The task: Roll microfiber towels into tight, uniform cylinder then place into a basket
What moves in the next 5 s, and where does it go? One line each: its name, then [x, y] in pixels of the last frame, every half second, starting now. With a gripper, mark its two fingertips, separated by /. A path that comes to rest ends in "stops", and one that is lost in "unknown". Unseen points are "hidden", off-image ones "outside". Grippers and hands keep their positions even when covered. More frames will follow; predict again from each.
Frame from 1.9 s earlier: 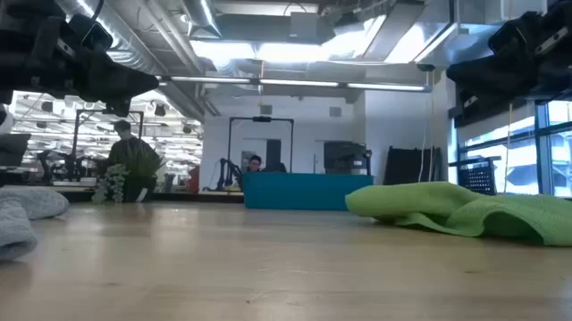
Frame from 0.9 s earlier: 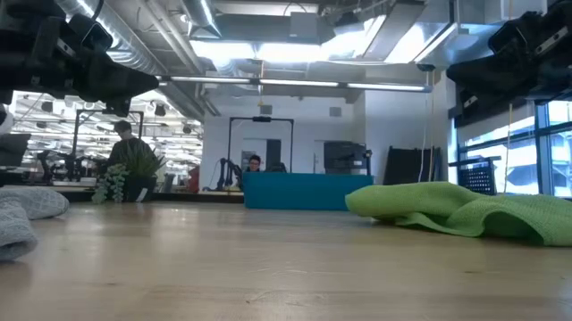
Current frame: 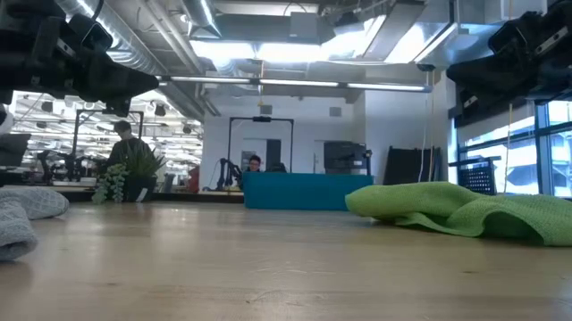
robot's left gripper: [155, 80]/[154, 79] [155, 80]/[154, 79] [155, 80]/[154, 79] [156, 73]/[155, 72] [144, 12]/[144, 12] [139, 37]/[139, 37] [77, 67]/[77, 67] outside outside [15, 53]/[9, 38] [5, 99]/[5, 91]

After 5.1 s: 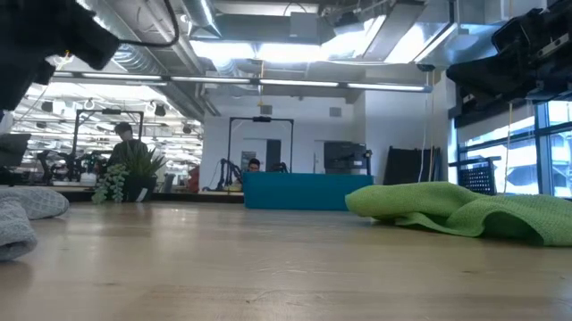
gray waffle-weave towel: [16, 219] [16, 219] [31, 218] [74, 214] [99, 211] [101, 211] [102, 211] [102, 211] [102, 211] [120, 198] [142, 181]
robot's left gripper: [3, 108]/[3, 102] outside [17, 221]/[13, 225] [163, 205]/[164, 209] [234, 183]/[236, 184] [120, 151]/[123, 153] [110, 190]/[113, 192] [103, 201]/[107, 203] [103, 208]/[105, 209] [156, 165]/[156, 165] [176, 83]/[176, 83]
robot's right gripper: [448, 72]/[446, 74] [448, 72]/[446, 74] [448, 72]/[446, 74] [448, 72]/[446, 74] [448, 72]/[446, 74] [448, 72]/[446, 74] [448, 72]/[446, 74] [448, 72]/[446, 74] [448, 72]/[446, 74] [448, 68]/[446, 70] [450, 28]/[447, 30]

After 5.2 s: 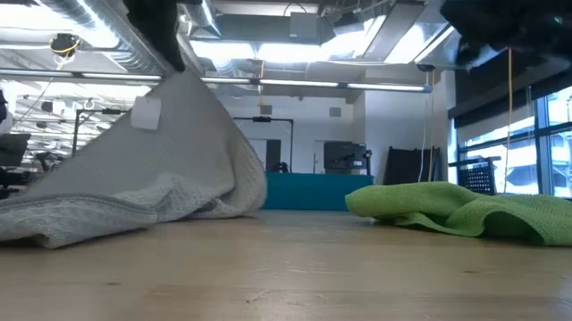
gray waffle-weave towel: [151, 174] [151, 166] [152, 162] [153, 161] [155, 159] [157, 148] [157, 137] [156, 137] [153, 137] [150, 137] [156, 137]
robot's left gripper: [181, 67]/[181, 67] [182, 40]/[182, 40] [176, 40]/[176, 40] [173, 35]/[173, 35] [176, 36]/[176, 36] outside outside outside outside outside outside
robot's right gripper: [440, 6]/[438, 9] [338, 10]/[337, 12] [259, 15]/[259, 20] [216, 55]/[223, 63] [198, 63]/[206, 70] [202, 69]/[210, 75] [202, 70]/[208, 75] [203, 71]/[209, 76] [195, 73]/[202, 78] [194, 52]/[201, 59] [193, 53]/[201, 60]

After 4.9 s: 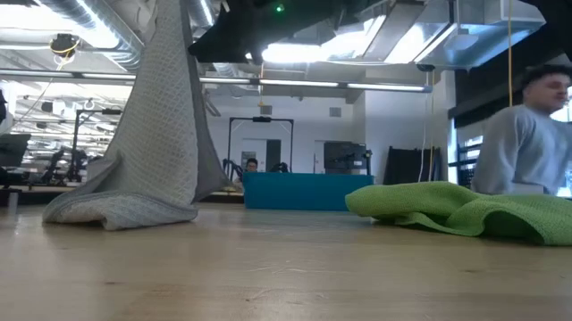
gray waffle-weave towel: [156, 137] [156, 137] [164, 115] [174, 95] [172, 95] [177, 100] [185, 108] [228, 108] [235, 105] [228, 111] [183, 129]
robot's left gripper: outside outside outside outside outside outside outside outside outside outside [79, 15]/[79, 15]
robot's right gripper: [191, 50]/[198, 58] [191, 64]/[199, 69] [194, 72]/[202, 77] [201, 82]/[210, 88] [202, 103]/[213, 107] [212, 106]/[213, 106] [250, 39]/[250, 39] outside outside outside outside

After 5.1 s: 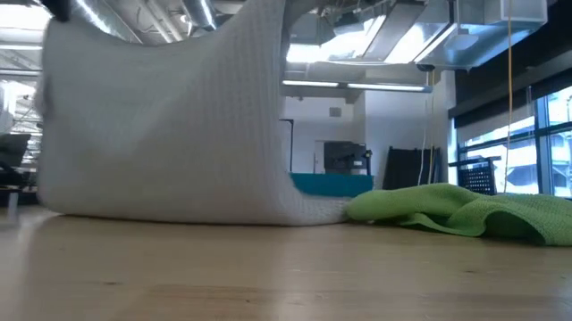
gray waffle-weave towel: [172, 134] [167, 133] [171, 151] [176, 146] [181, 134] [202, 121] [196, 114] [198, 106] [180, 127] [195, 172] [196, 191]
robot's left gripper: [58, 20]/[58, 20] outside outside outside outside outside outside outside outside outside outside
robot's right gripper: outside [329, 54]/[329, 55] [319, 52]/[319, 53] [307, 59]/[307, 60] [251, 8]/[251, 8] [267, 4]/[267, 4] [296, 18]/[297, 19] outside [329, 12]/[330, 13] [313, 100]/[313, 100] [312, 131]/[313, 131]

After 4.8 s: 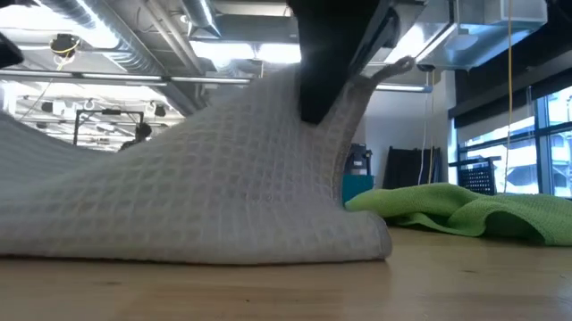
gray waffle-weave towel: [206, 189] [182, 194] [175, 197] [175, 199] [176, 207] [181, 217] [178, 219] [177, 219] [156, 217] [150, 218] [150, 218]
robot's left gripper: outside [41, 122]/[41, 122] [83, 134]/[83, 134] [87, 142]/[87, 142] [97, 141]/[97, 141] [103, 146]/[105, 148] [89, 164]/[88, 165] [53, 205]/[49, 207] [17, 216]/[8, 214] [29, 165]/[15, 160] [47, 204]/[42, 205]
robot's right gripper: [312, 121]/[312, 121] [310, 145]/[310, 145] [303, 151]/[303, 151] [315, 162]/[315, 162] [305, 171]/[310, 167] [300, 165]/[316, 155] [266, 143]/[289, 140] [289, 244]/[311, 230] [282, 227]/[299, 213] [276, 167]/[294, 159] [252, 208]/[275, 201]

